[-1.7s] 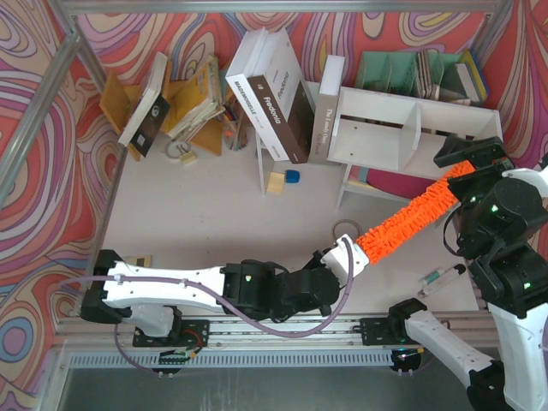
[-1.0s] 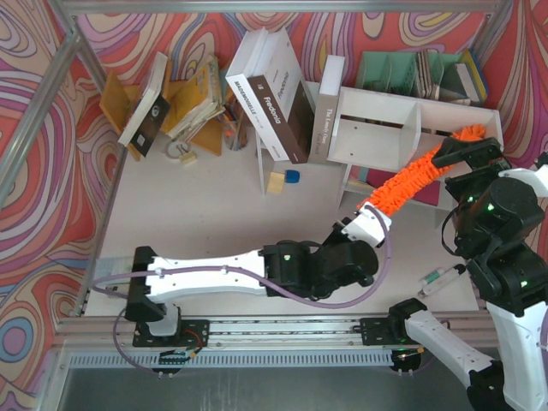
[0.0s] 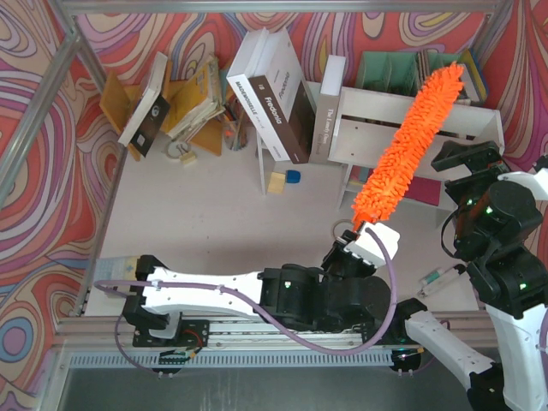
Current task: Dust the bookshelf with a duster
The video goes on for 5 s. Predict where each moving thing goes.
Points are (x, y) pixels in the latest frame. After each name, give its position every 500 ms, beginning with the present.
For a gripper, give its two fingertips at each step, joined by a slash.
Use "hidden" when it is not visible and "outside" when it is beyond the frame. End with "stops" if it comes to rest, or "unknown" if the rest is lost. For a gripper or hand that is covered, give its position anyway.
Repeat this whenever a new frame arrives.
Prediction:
orange fluffy duster: (400, 157) (410, 165) (417, 175) (403, 184) (411, 178) (414, 177) (418, 190) (406, 165) (385, 153) (368, 172) (353, 186)
robot's left gripper: (349, 236)/(360, 241) (361, 252)/(371, 259) (357, 250)/(366, 256) (339, 253)/(349, 260) (359, 249)/(368, 256) (347, 248)/(356, 255) (366, 255)/(375, 263) (352, 242)/(362, 248) (313, 238)/(323, 243) (317, 258)/(326, 264) (299, 262)/(309, 268)

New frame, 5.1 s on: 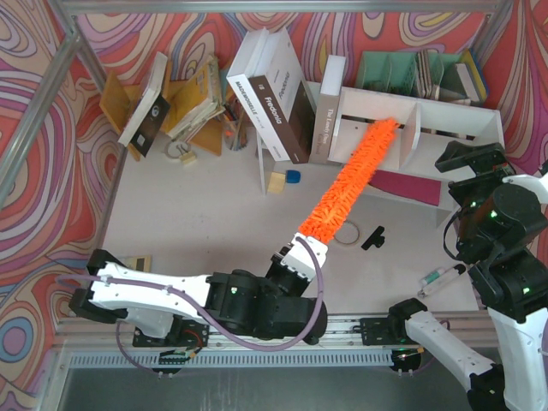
orange fluffy duster: (344, 189) (357, 191) (330, 181) (326, 182) (338, 179) (363, 153) (356, 141) (334, 152) (374, 165) (376, 171) (377, 177)
robot's left gripper: (292, 260)/(301, 265) (307, 262)/(316, 268) (289, 254)/(298, 259) (285, 254)/(295, 258) (300, 241)/(311, 246) (311, 243)/(321, 249) (307, 228)/(319, 233) (293, 239)/(303, 243) (324, 244)/(333, 250) (292, 233)/(302, 237) (322, 253)/(331, 260)

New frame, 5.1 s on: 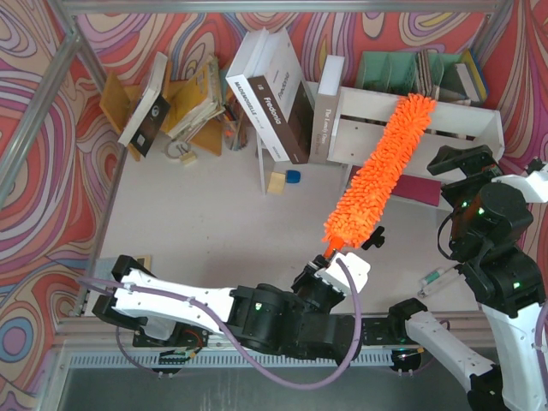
orange fluffy duster: (377, 179) (343, 190) (327, 183) (323, 134) (325, 111) (324, 106) (291, 98) (294, 103) (256, 80) (226, 80) (241, 87)
grey-brown book: (326, 110) (326, 110) (326, 110) (318, 108) (314, 108) (314, 108) (320, 109) (321, 109) (327, 110) stops
robot's left gripper: (323, 257)/(332, 263) (299, 261)/(309, 267) (290, 250)/(300, 255) (295, 226)/(306, 231) (267, 206)/(279, 209) (280, 205)/(292, 210) (252, 197)/(264, 201) (256, 196)/(268, 200) (225, 173)/(239, 176) (197, 174)/(210, 175) (214, 180)/(226, 183)

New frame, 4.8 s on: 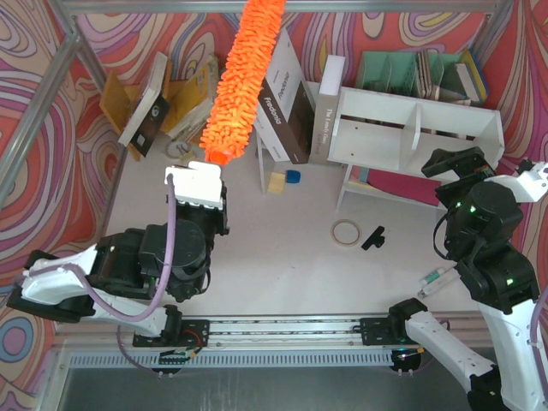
orange fluffy duster: (241, 86) (241, 89) (236, 84) (234, 84) (224, 83) (212, 85) (211, 85) (192, 60) (153, 37) (195, 108) (209, 146)
robot's left gripper: (208, 179)/(221, 181) (206, 180)/(218, 183) (206, 177)/(219, 179) (229, 181)/(242, 185) (204, 177)/(217, 180) (171, 172)/(184, 173) (181, 176)/(194, 178) (192, 164)/(205, 167) (127, 124)/(142, 124) (167, 165)/(178, 165) (177, 199)/(186, 200)
robot's right gripper: (439, 151)/(463, 179) (438, 152)/(462, 179) (436, 153)/(460, 180) (436, 153)/(460, 181) (436, 153)/(460, 181) (434, 153)/(458, 180) (431, 152)/(454, 179) (429, 153)/(453, 180) (428, 154)/(452, 180) stops

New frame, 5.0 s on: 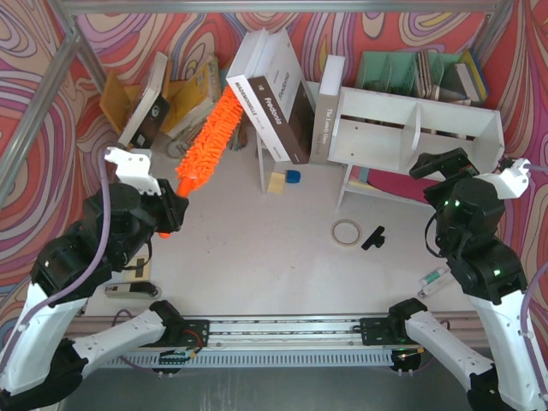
orange fluffy duster: (210, 148) (216, 158) (228, 178) (220, 153) (225, 173) (223, 172) (221, 170) (218, 163) (228, 176) (229, 166) (233, 175)
robot's left gripper: (177, 199)/(187, 200) (183, 209)/(192, 209) (196, 222)/(205, 223) (188, 204)/(197, 204) (194, 222)/(203, 222) (195, 199)/(204, 199) (192, 222)/(201, 222) (185, 208)/(194, 208) (204, 228)/(212, 228) (202, 212)/(210, 212) (203, 218)/(212, 218)

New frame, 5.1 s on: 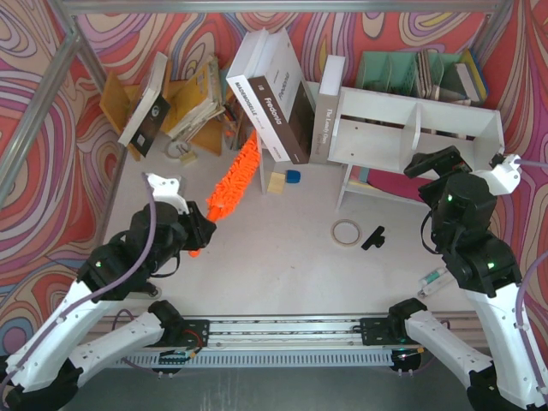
orange fluffy duster: (235, 181) (234, 181) (236, 186) (238, 193) (238, 193) (239, 193) (241, 195) (234, 176) (219, 168) (196, 127) (198, 101)
robot's left gripper: (206, 225)/(214, 225) (204, 224)/(212, 224) (199, 218)/(207, 218) (209, 237)/(217, 237) (205, 221)/(213, 221) (212, 237)/(219, 237) (212, 237)/(220, 237) (204, 222)/(212, 222) (188, 224)/(196, 223) (167, 207)/(176, 206) (155, 197)/(163, 198)
robot's right gripper: (419, 155)/(443, 181) (420, 156)/(444, 181) (420, 156)/(444, 182) (418, 159)/(443, 184) (415, 161)/(446, 180) (397, 190)/(433, 196) stops

